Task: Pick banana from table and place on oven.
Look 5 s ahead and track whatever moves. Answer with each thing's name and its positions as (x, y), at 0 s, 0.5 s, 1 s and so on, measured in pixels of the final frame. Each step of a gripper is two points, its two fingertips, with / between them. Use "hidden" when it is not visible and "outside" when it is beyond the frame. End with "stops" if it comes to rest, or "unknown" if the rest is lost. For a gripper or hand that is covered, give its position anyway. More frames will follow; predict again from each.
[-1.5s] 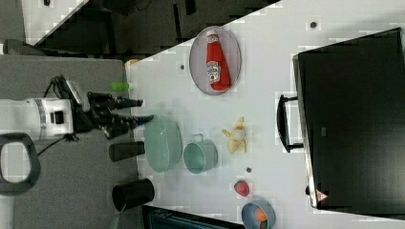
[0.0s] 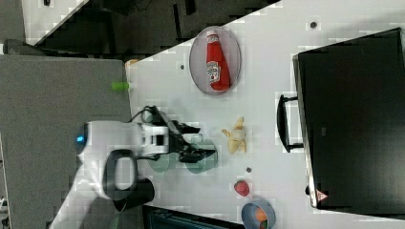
peeled toy banana: (236, 137) (235, 136) (234, 136) (224, 135) (203, 132) (182, 129) (129, 146) (194, 145) (265, 142) (307, 134) (325, 133)
black robot gripper: (201, 130)/(216, 151) (213, 133)/(226, 150) (226, 137)/(236, 149) (223, 138)/(232, 147) (201, 135)/(210, 143) (179, 133)/(188, 138) (128, 151)/(139, 158) (193, 152)/(202, 159) (263, 151)/(272, 158) (309, 143)/(320, 149) (293, 138)/(310, 148)

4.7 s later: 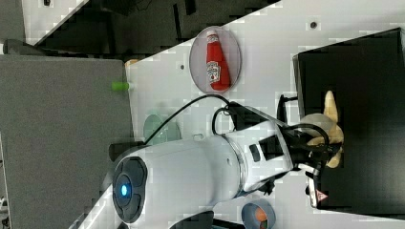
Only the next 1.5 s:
peeled toy banana: (325, 130) (324, 134) (323, 138) (323, 140)
black robot gripper: (329, 139)/(342, 146) (266, 137)/(284, 150) (202, 135)/(227, 155) (166, 133)/(195, 158)

